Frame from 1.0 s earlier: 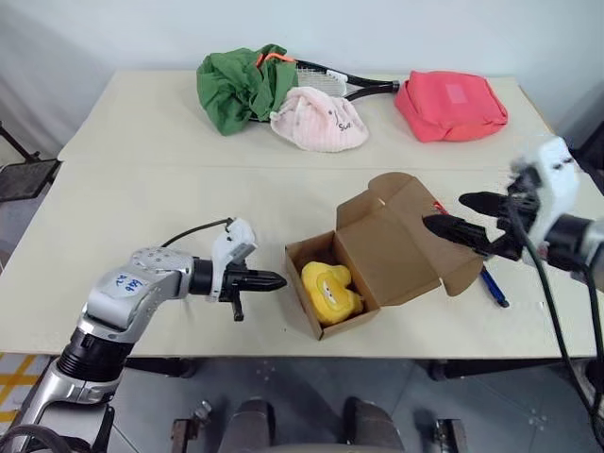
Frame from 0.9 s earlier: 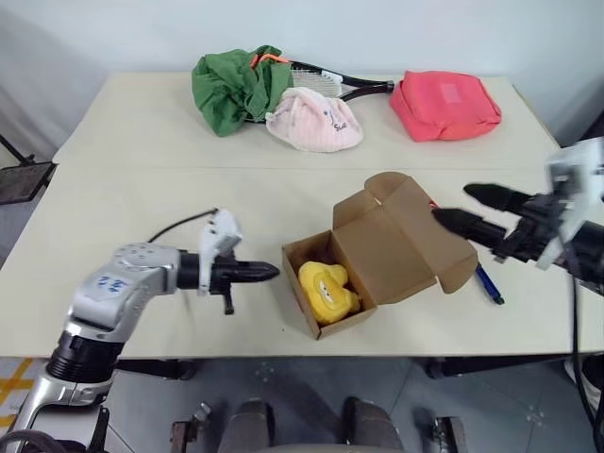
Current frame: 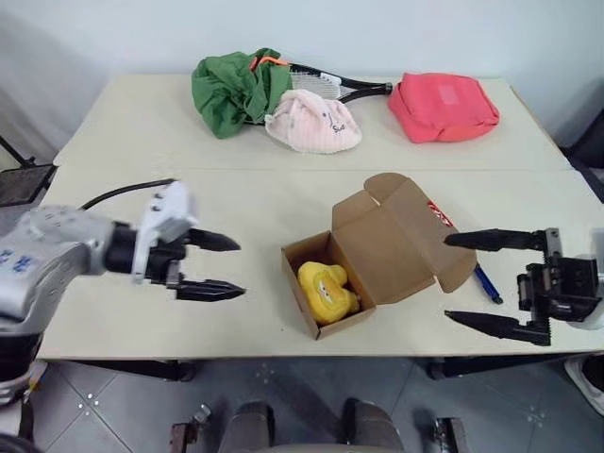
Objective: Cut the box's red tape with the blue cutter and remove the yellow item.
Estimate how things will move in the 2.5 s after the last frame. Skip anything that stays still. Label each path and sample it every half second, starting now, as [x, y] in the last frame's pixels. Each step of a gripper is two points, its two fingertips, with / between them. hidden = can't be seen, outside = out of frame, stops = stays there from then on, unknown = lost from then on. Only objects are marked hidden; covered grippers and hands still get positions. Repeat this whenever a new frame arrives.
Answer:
brown cardboard box: [379, 252] [383, 248] [389, 243] [387, 240] [389, 239] [394, 240]
yellow plush toy: [327, 292] [334, 285] [344, 276] [359, 245] [219, 255] [150, 262]
left gripper: [246, 291]/[242, 248] [297, 277]/[292, 245] [324, 269]/[321, 250] [351, 238]/[348, 231] [209, 257]/[205, 253] [145, 268]/[140, 265]
right gripper: [444, 312]/[444, 241] [451, 311]/[455, 239] [447, 313]/[454, 242] [447, 305]/[459, 237] [398, 312]/[403, 241] [377, 323]/[376, 255]

